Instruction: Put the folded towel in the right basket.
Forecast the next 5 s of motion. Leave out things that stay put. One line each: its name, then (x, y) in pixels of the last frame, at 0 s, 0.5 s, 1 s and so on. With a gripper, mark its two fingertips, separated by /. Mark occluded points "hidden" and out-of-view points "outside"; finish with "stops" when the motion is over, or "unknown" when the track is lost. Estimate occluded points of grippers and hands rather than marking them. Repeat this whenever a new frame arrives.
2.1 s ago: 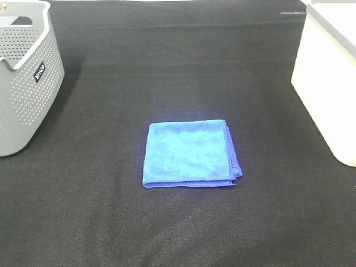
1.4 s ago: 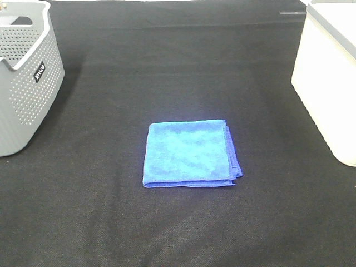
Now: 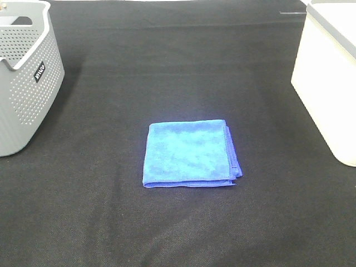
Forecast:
folded blue towel: (190, 154) (190, 154) (190, 154) (190, 154) (190, 154) (190, 154) (190, 154) (189, 154) (189, 154) (184, 146) (175, 129)
black robot gripper: outside outside outside outside outside (304, 79)/(332, 98) (227, 108)/(274, 127) (208, 119)/(252, 136) (190, 131)/(231, 144) (178, 129)/(209, 139) (175, 111)/(188, 117)

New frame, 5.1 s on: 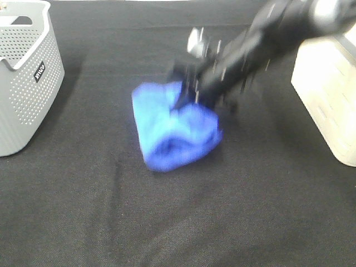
folded blue towel: (174, 127) (257, 9) (353, 6) hidden hidden hidden hidden hidden hidden hidden hidden

